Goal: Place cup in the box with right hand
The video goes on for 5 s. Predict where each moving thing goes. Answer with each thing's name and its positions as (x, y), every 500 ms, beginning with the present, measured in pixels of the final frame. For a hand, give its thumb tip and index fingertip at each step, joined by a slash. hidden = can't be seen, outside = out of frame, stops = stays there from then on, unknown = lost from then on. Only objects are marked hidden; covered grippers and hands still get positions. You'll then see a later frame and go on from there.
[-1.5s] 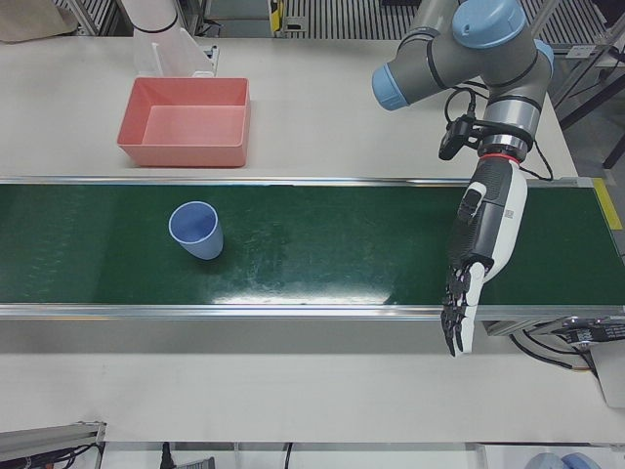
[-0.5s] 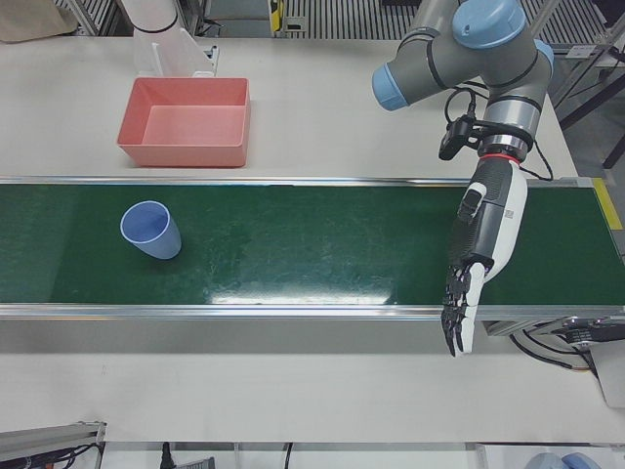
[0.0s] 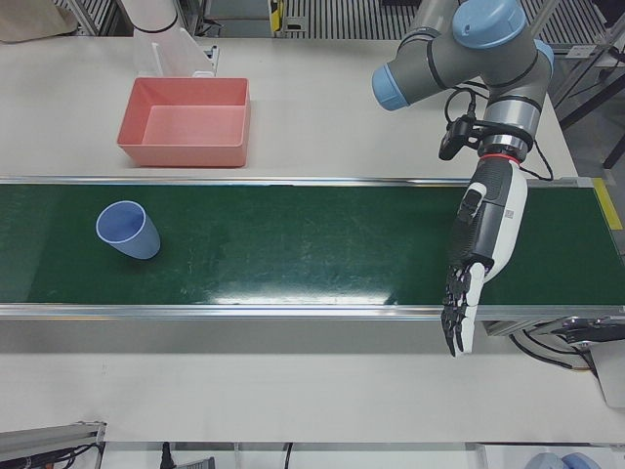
blue plastic cup: (129, 230) (106, 230) (84, 230) (62, 229) (42, 229) (21, 229) (7, 231) (2, 234) hidden hidden hidden

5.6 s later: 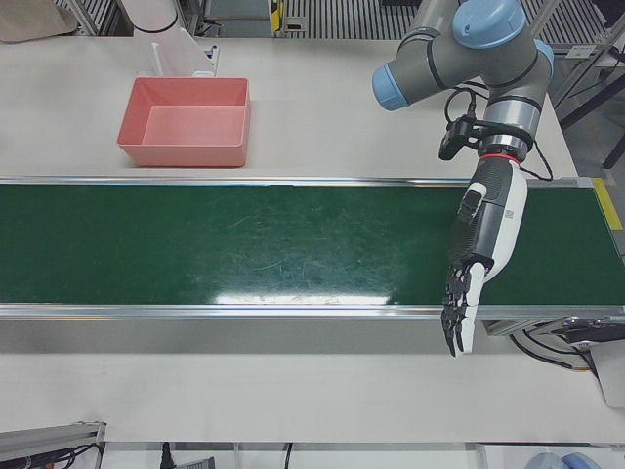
blue plastic cup: hidden hidden hidden hidden hidden hidden (9, 66) (50, 59) (87, 55) (99, 56) (100, 58)
left robot hand: outside outside outside outside outside outside (26, 41)/(28, 68) (70, 36)/(77, 62) (107, 34)/(115, 65) (118, 36)/(123, 72) (118, 36)/(124, 73)

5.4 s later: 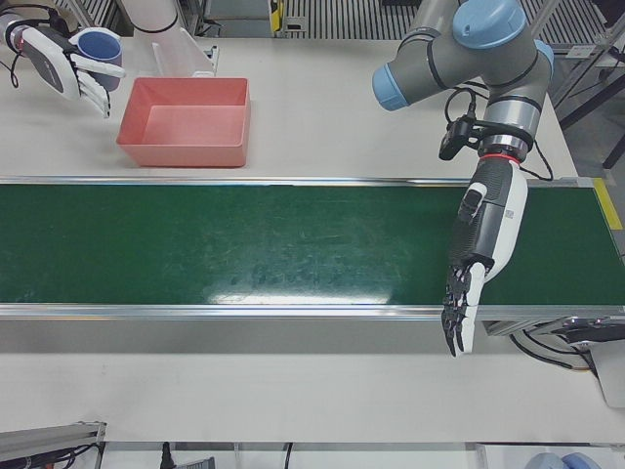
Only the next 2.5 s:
blue plastic cup: (101, 60) (119, 88) (138, 116) (169, 127) (190, 135) (190, 135)
left robot hand: (119, 37)/(124, 73) (103, 22)/(121, 78) (88, 7)/(118, 82) outside outside outside

